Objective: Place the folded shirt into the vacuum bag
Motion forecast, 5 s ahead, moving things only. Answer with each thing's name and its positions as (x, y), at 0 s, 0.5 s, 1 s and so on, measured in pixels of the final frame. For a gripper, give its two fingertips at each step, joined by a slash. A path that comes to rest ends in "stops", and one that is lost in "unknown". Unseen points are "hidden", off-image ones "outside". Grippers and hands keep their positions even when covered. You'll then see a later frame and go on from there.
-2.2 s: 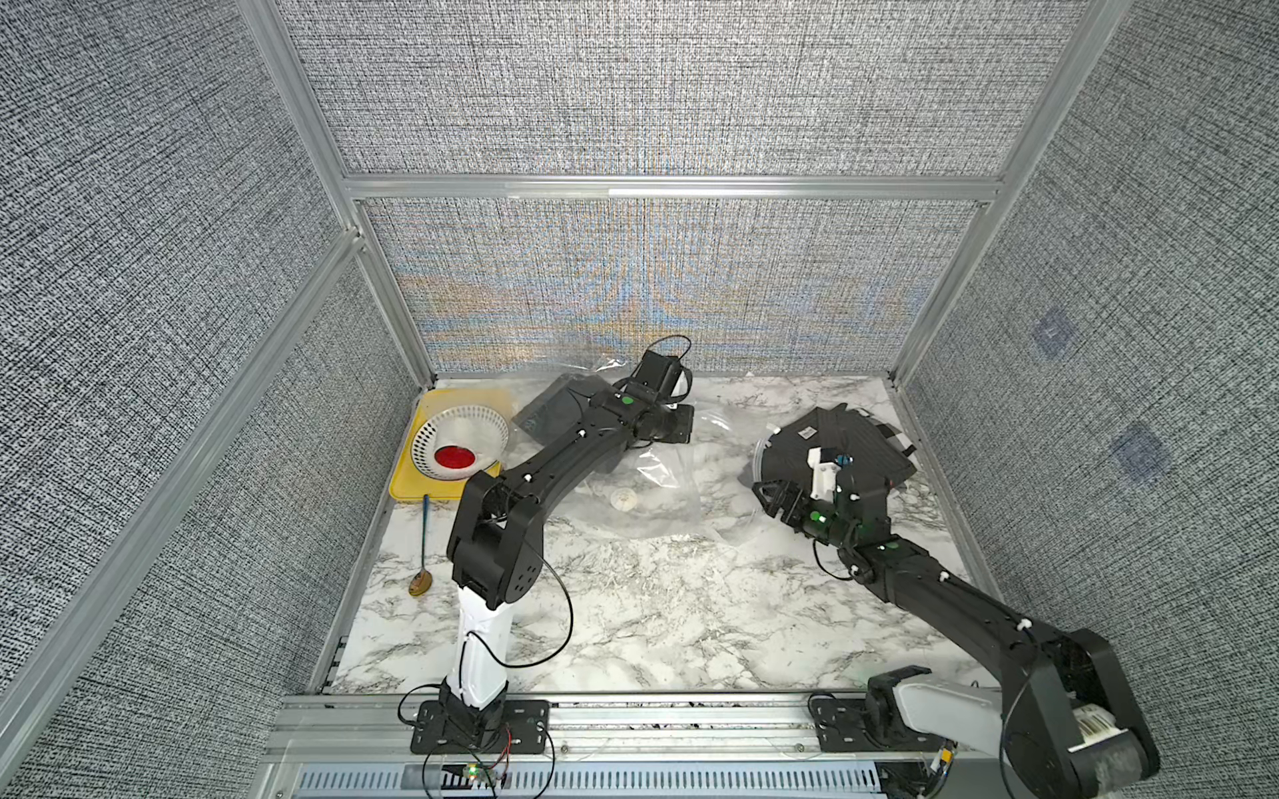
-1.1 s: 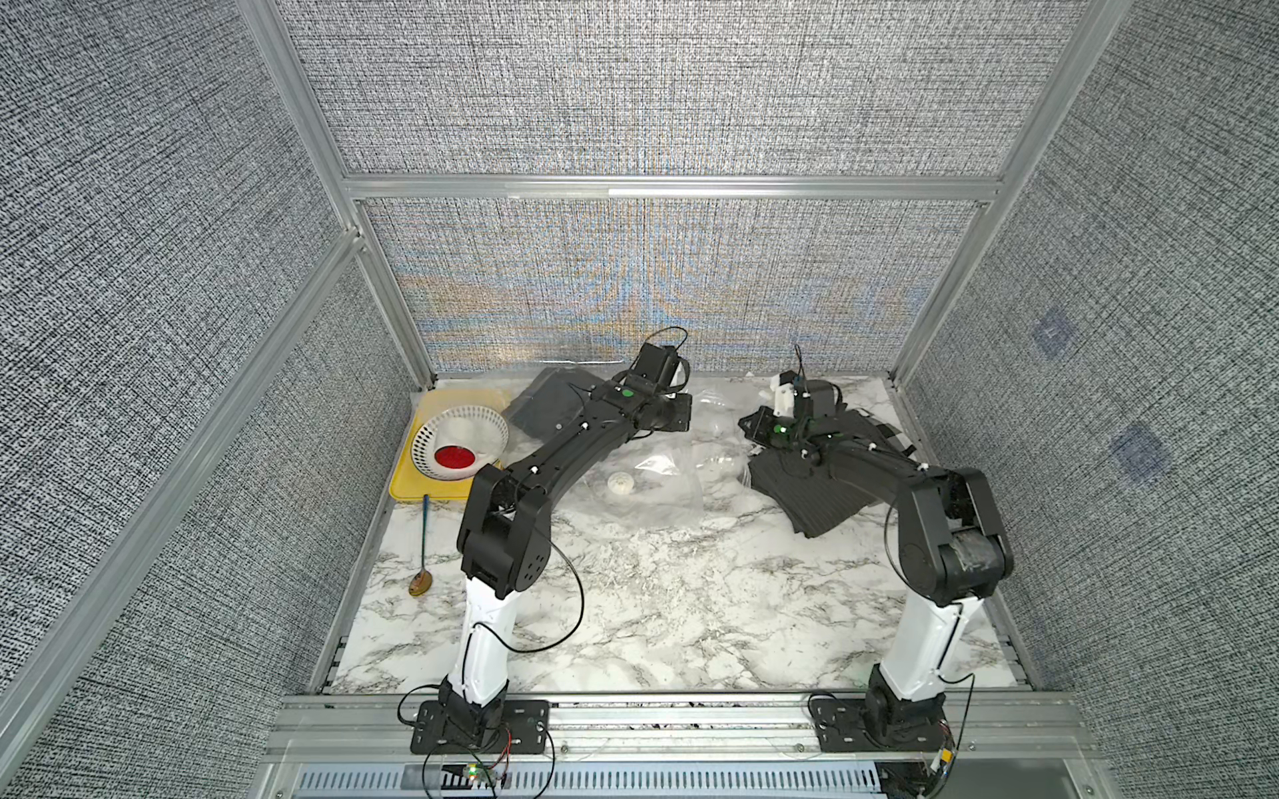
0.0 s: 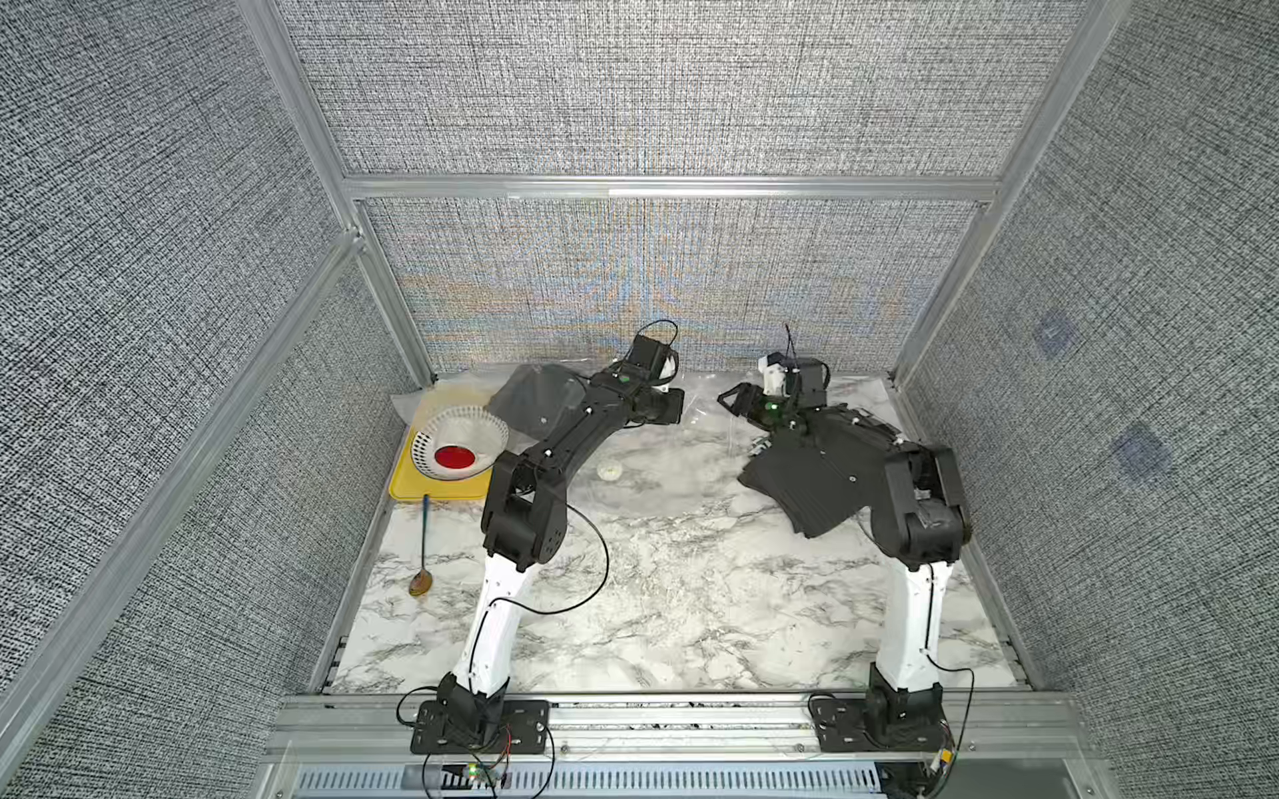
robot's left gripper: (674, 413)/(674, 413) (682, 421)/(682, 421) (687, 428)/(694, 428) (695, 443)/(710, 443) (690, 450)/(707, 450) (689, 447)/(714, 448) (717, 459)/(745, 465) (700, 464)/(731, 471) (692, 470)/(732, 488) (686, 469)/(723, 497) (692, 471)/(697, 474)
robot's right gripper: (719, 397)/(739, 408) (757, 450)/(792, 459) (782, 495)/(821, 500) (784, 507)/(820, 506) (800, 502)/(805, 502) (792, 503)/(795, 503) (790, 501)/(793, 502) (759, 496)/(785, 499) (779, 476)/(811, 482) (779, 479)/(816, 488) (760, 477)/(800, 482)

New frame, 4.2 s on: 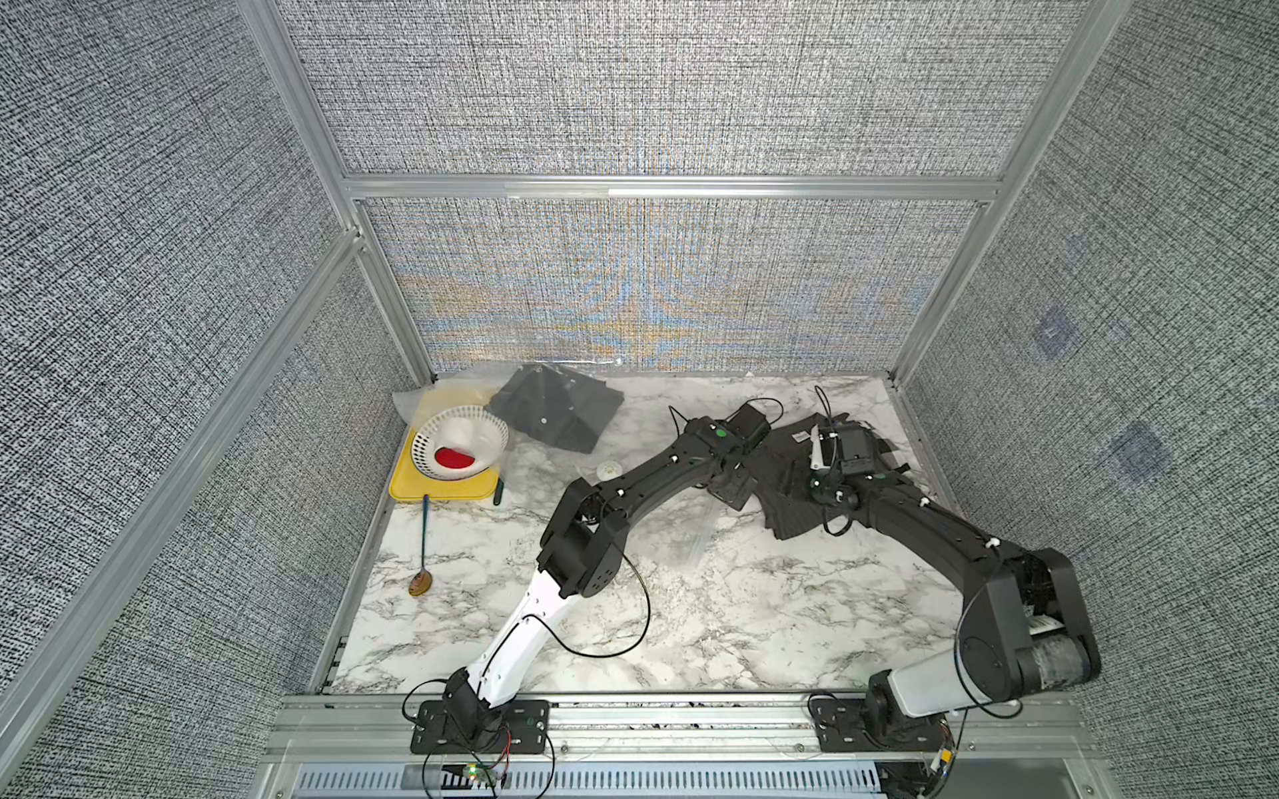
dark folded button shirt: (811, 471) (811, 471) (811, 471) (811, 471) (811, 471) (814, 473) (815, 475) (812, 475) (795, 475) (784, 474) (780, 473)
robot's left gripper: (694, 472)/(734, 496) (687, 470)/(712, 489) (692, 474)/(692, 474) stops
robot's right gripper: (781, 477)/(814, 484) (777, 479)/(815, 489) (741, 468)/(778, 466) (718, 465)/(761, 455) (736, 466)/(752, 462) (747, 458)/(754, 458) (760, 452)/(763, 452) (766, 438)/(768, 439) (735, 441)/(737, 442) stops

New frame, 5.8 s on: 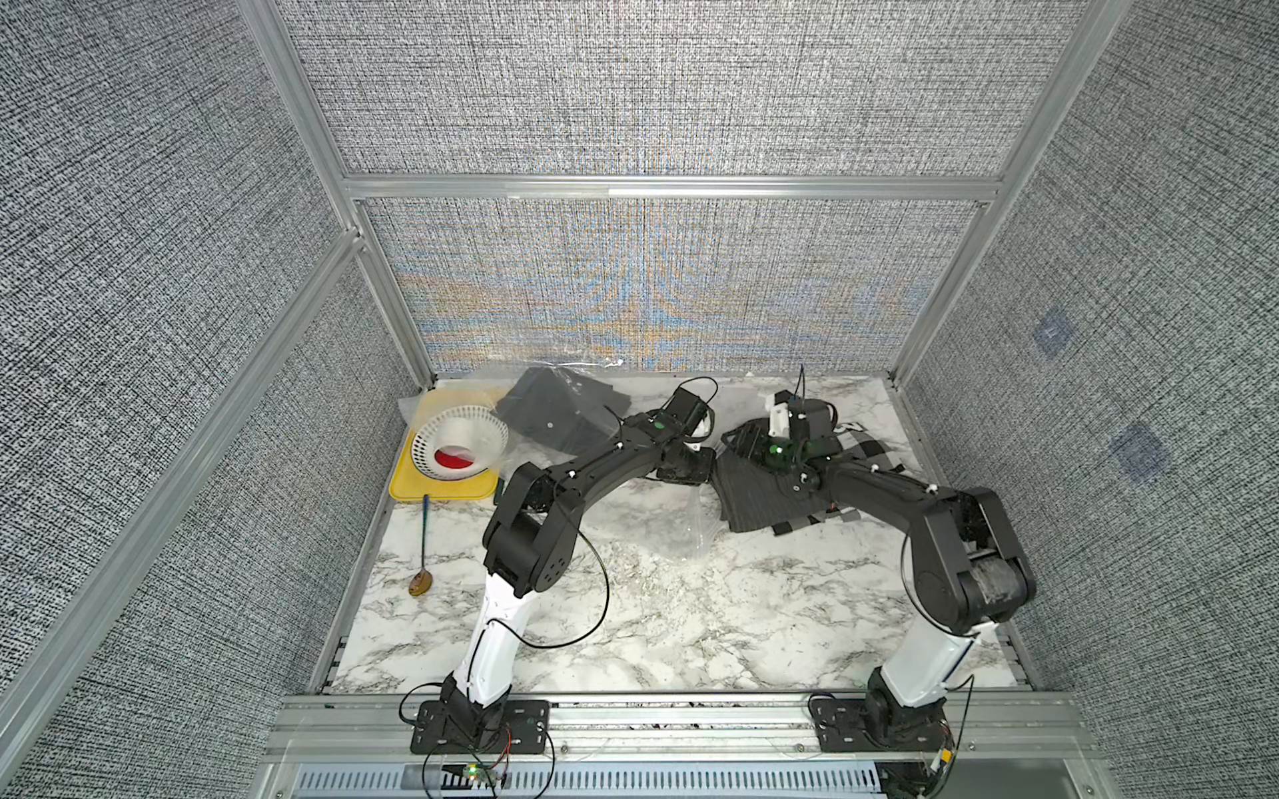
robot's left gripper: (705, 479)/(705, 479) (695, 487)/(714, 489) (691, 499)/(709, 501) (671, 528)/(707, 542) (685, 523)/(723, 541) (691, 513)/(719, 535) (696, 515)/(702, 519) (691, 514)/(691, 515) (700, 516)/(700, 516) stops
robot's right gripper: (723, 436)/(744, 447) (716, 505)/(745, 505) (722, 520)/(753, 518) (706, 508)/(740, 512) (721, 499)/(748, 507) (743, 497)/(768, 510) (748, 497)/(774, 509) (738, 513)/(765, 515) (718, 512)/(751, 508) (732, 510)/(740, 509) (726, 487)/(729, 487)

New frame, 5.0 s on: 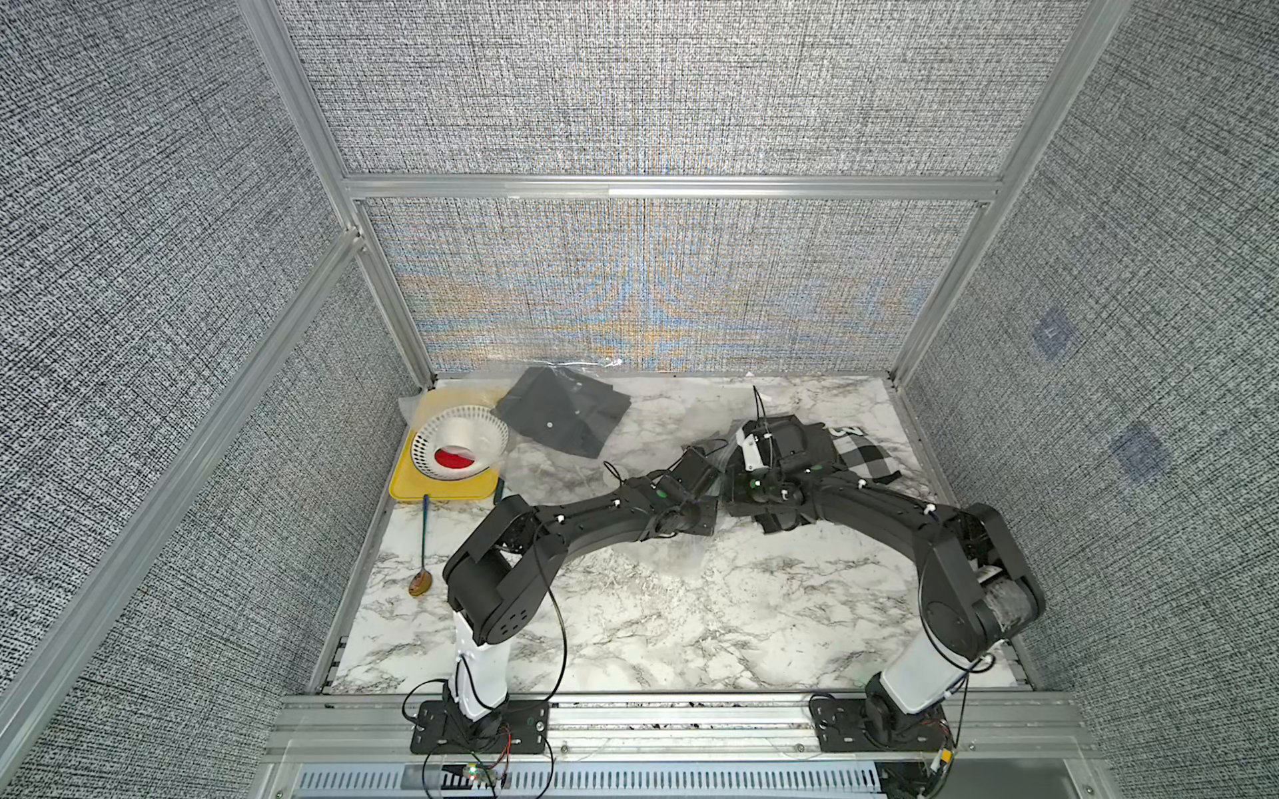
dark folded button shirt: (769, 471) (769, 475) (768, 477) (767, 478) (769, 480) (772, 482) (775, 484) (774, 485) (769, 495) stops
robot's right gripper: (723, 486)/(726, 487) (700, 491)/(702, 492) (700, 486)/(703, 488) (688, 488)/(707, 496) (725, 485)/(765, 495) (806, 491)/(838, 506) (804, 504)/(820, 514) (791, 502)/(793, 503) (754, 532)/(757, 534) (796, 497)/(822, 517) (821, 478)/(840, 497)

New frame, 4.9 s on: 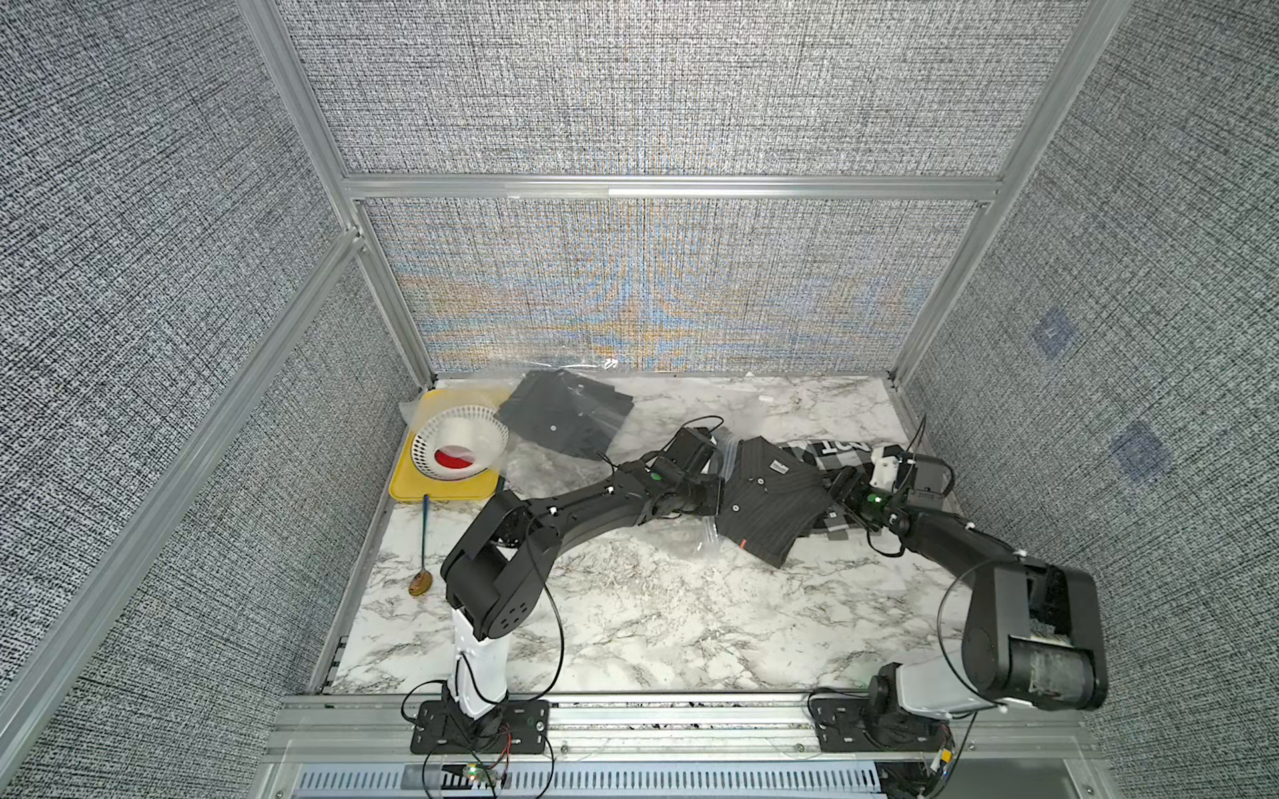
dark folded button shirt: (771, 499) (769, 497) (766, 494) (763, 491) (769, 491) (769, 491) (767, 493) (765, 493) (755, 487) (744, 479) (741, 475)
robot's left gripper: (716, 499)/(717, 500) (717, 500)/(717, 500) (714, 502)/(715, 502) (712, 501)/(713, 501) (716, 486)/(716, 486) (720, 473)/(720, 473) (714, 476)/(715, 476) (711, 480)/(712, 480) stops
robot's right gripper: (818, 478)/(840, 499) (814, 483)/(822, 491) (779, 438)/(780, 439) (790, 448)/(800, 454) (779, 420)/(811, 429) (747, 431)/(773, 433) (738, 445)/(758, 443) (732, 457)/(756, 452) (723, 442)/(726, 442) (706, 430)/(708, 431) (703, 435)/(731, 441)

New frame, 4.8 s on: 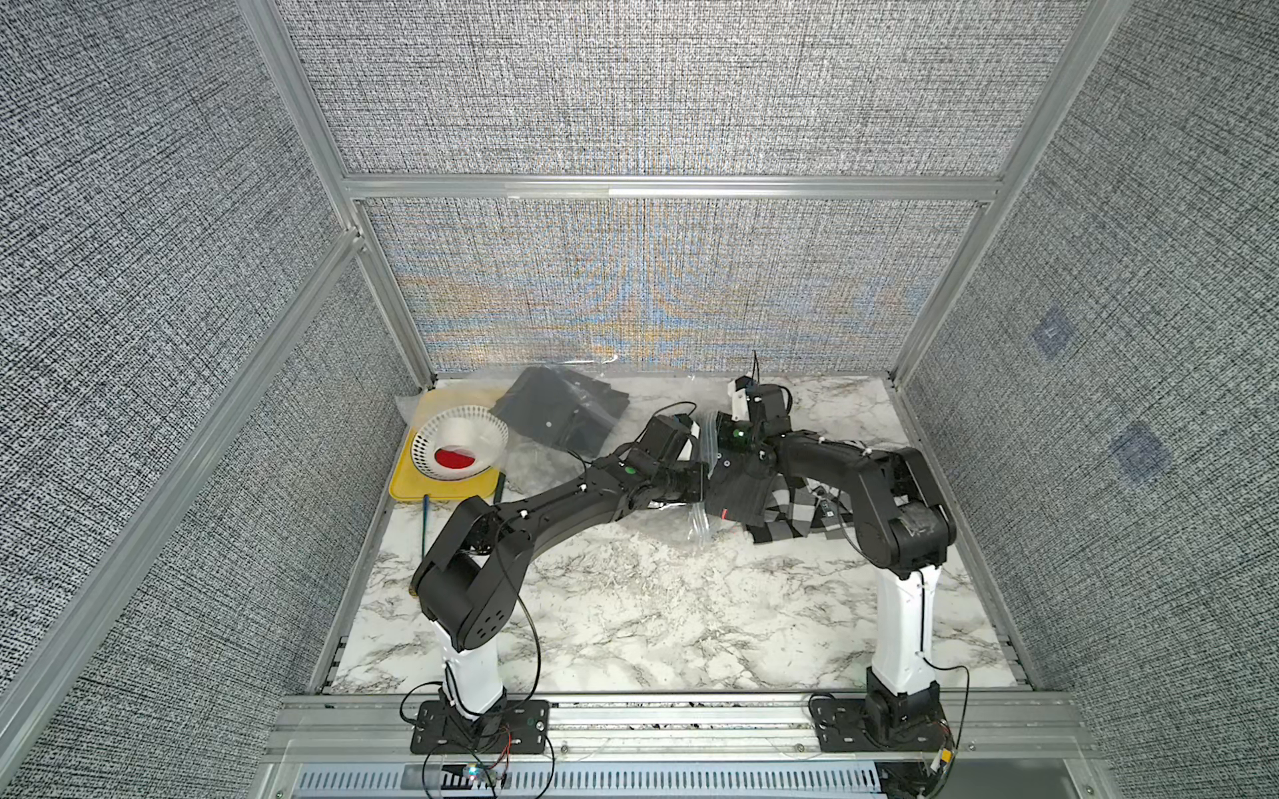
dark folded button shirt: (741, 475) (739, 475) (731, 474) (724, 472) (720, 471) (716, 470) (704, 468) (693, 468) stops
robot's left gripper: (708, 487)/(709, 487) (704, 479)/(704, 479) (691, 485)/(691, 485) (681, 477)/(682, 477) (686, 465)/(686, 465) (689, 467)/(690, 467) (692, 468)/(692, 468) (696, 472)/(696, 472) (698, 466)/(698, 466) (689, 467)/(689, 467) (694, 457)/(694, 457)
robot's right gripper: (697, 425)/(717, 430) (711, 455)/(744, 457) (684, 489)/(708, 479) (679, 500)/(703, 487) (672, 503)/(701, 486) (684, 487)/(690, 484) (669, 474)/(673, 473) (653, 487)/(658, 486) (668, 476)/(693, 473) (700, 462)/(728, 462) (696, 447)/(709, 448)

